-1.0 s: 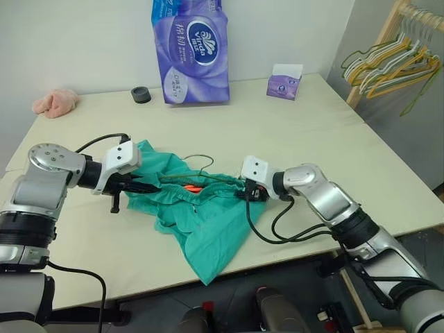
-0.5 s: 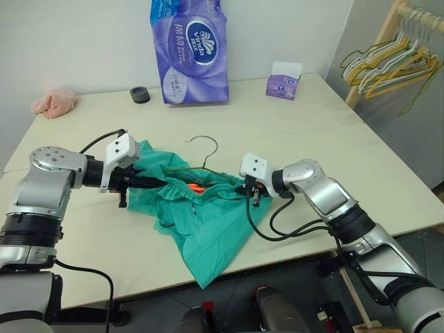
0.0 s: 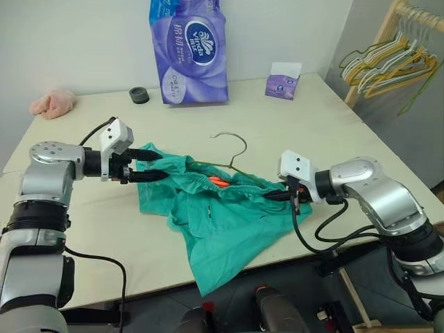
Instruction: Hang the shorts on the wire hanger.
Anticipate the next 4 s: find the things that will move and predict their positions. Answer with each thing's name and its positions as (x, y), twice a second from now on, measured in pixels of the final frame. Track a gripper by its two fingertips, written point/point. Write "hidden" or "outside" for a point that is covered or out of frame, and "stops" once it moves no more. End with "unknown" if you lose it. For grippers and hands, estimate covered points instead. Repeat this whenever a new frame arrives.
teal shorts: (216, 212) (260, 213) (310, 211) (366, 200) (390, 189) (415, 179) (411, 176) (407, 170) (418, 187)
green wire hanger: (228, 171) (295, 174) (368, 178) (434, 170) hidden hidden hidden hidden hidden
left gripper: (163, 157)/(169, 175) (207, 151)/(210, 176) (262, 155)/(265, 183) (321, 144)/(325, 176) (364, 116)/(366, 153) (407, 88)/(408, 130) (401, 93)/(400, 134) (355, 96)/(359, 130) (165, 135)/(194, 140)
right gripper: (263, 194)/(262, 196) (312, 207)/(311, 209) (366, 217)/(365, 220) (415, 214)/(414, 216) outside outside outside outside (293, 151)/(269, 167)

